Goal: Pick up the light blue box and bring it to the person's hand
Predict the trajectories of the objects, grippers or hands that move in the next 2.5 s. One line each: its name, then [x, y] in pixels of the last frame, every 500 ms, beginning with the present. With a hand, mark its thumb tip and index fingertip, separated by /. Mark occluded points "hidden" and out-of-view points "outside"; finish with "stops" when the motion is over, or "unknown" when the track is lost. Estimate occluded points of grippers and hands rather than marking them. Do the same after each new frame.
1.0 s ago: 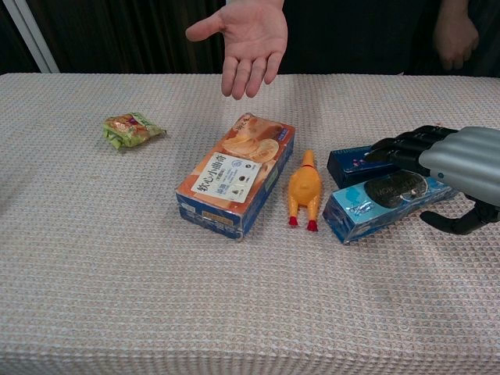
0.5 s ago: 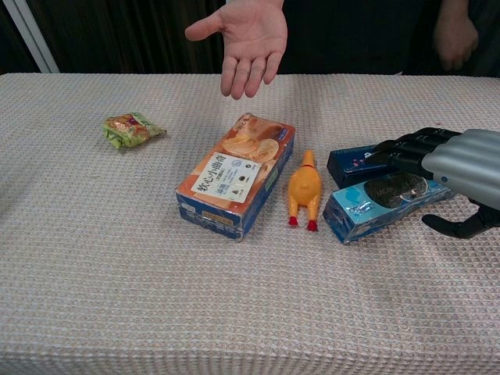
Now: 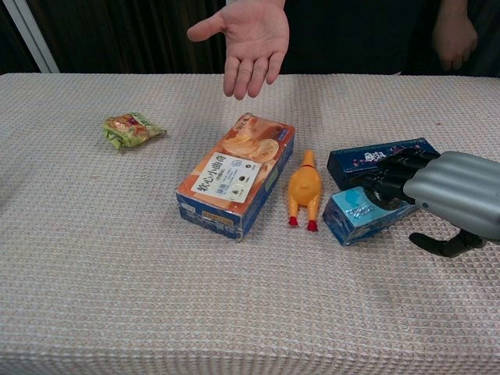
light blue cookie box: [390, 205] [399, 212] [380, 116] [320, 35] [283, 52] [281, 53]
five-fingered robot hand: [411, 237]/[351, 182] [403, 230]/[364, 191] [380, 135]/[353, 90] [320, 54]/[296, 10] [293, 62]/[280, 13] [309, 53]/[322, 0]
human hand on the left: [189, 34]/[228, 95] [195, 47]/[236, 106] [207, 59]/[250, 115] [229, 58]/[274, 112] [236, 46]/[285, 99] [230, 45]/[283, 96]

